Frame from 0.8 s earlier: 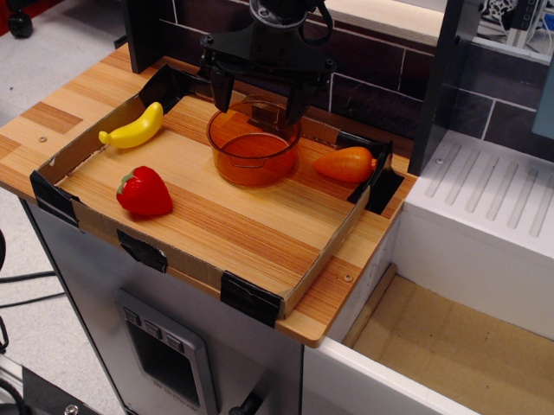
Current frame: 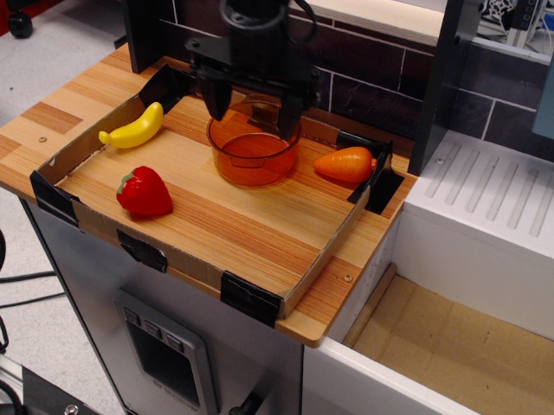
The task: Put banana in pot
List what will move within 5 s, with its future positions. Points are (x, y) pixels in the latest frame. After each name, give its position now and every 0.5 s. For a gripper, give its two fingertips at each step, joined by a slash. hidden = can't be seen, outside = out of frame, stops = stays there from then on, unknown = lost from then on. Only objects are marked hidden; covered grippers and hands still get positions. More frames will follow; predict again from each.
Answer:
yellow toy banana: (137, 130) (137, 130) (137, 130) (137, 130) (137, 130) (140, 130) (138, 130) (124, 101) (138, 77) (202, 85) (240, 93)
black robot gripper: (217, 118)/(285, 138) (187, 111)/(246, 133) (156, 103)/(206, 127) (126, 96)/(167, 121) (120, 114)/(158, 140) (124, 126)/(161, 152) (126, 127)/(161, 151) (112, 98)/(141, 115) (126, 74)/(153, 87) (191, 82)/(218, 95) (228, 88)/(255, 102)

